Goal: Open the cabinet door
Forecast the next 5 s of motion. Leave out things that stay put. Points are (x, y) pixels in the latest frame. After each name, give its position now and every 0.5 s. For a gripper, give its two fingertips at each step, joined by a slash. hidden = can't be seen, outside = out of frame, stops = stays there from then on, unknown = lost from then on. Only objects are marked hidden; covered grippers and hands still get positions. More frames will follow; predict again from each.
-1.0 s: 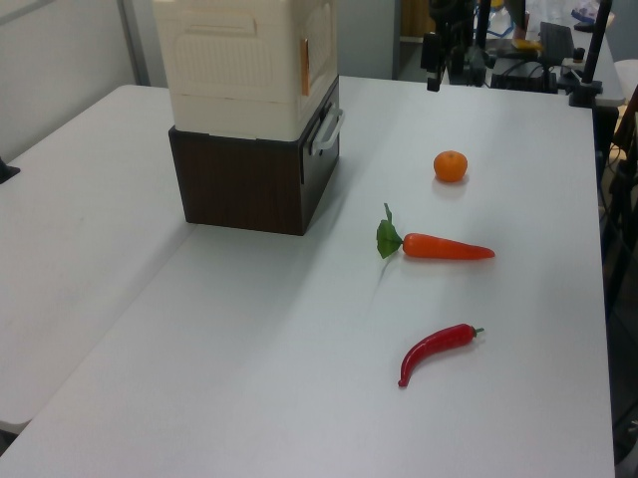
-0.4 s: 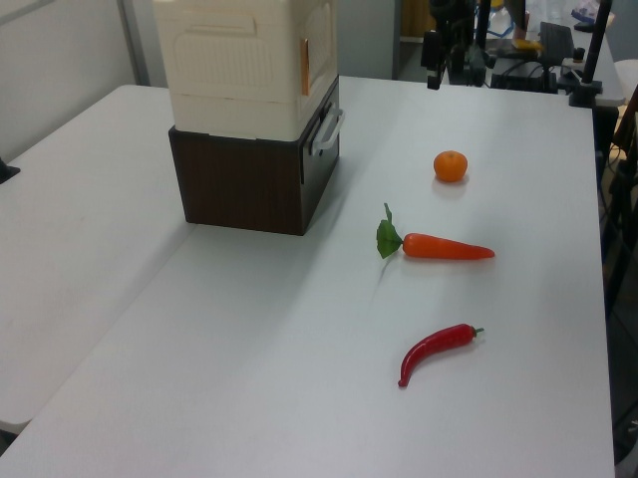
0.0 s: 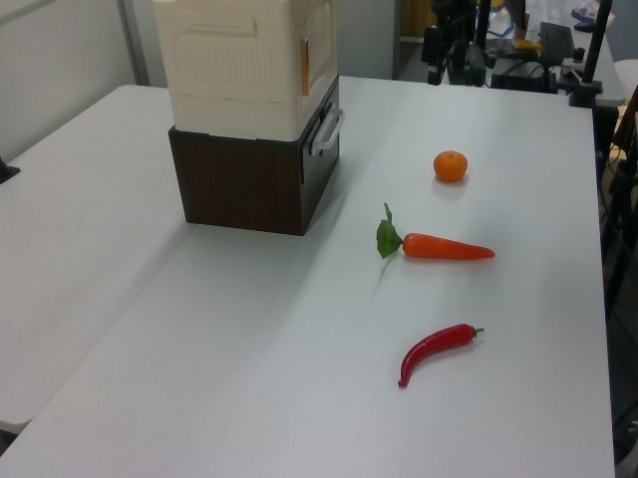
cream cabinet door: (318, 51) (318, 51) (318, 51) (318, 51) (318, 51) (318, 51) (318, 51) (318, 51) (320, 52) (343, 48) (368, 41)
gripper: (457, 69)/(435, 85) (458, 68)/(435, 83) (455, 65)/(435, 81) (414, 70)/(398, 84) (351, 50)/(336, 65) (320, 54)/(308, 66) (311, 63)/(305, 69) (307, 66)/(305, 69) (312, 67)/(309, 69) (347, 66)/(345, 68) (431, 50)/(422, 56)

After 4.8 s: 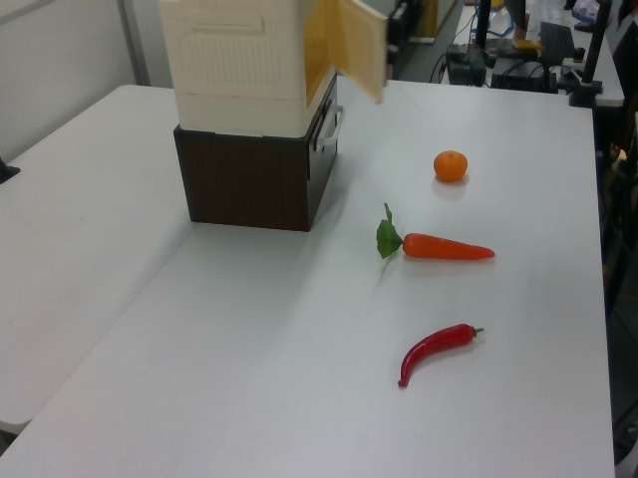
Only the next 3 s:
cream cabinet door: (360, 44) (380, 37) (390, 32) stops
gripper: (396, 60)/(392, 63) (468, 38)/(450, 49) (495, 25)/(475, 36) (487, 37)/(468, 49) (487, 36)/(467, 47) (485, 30)/(464, 41) (483, 29)/(462, 41)

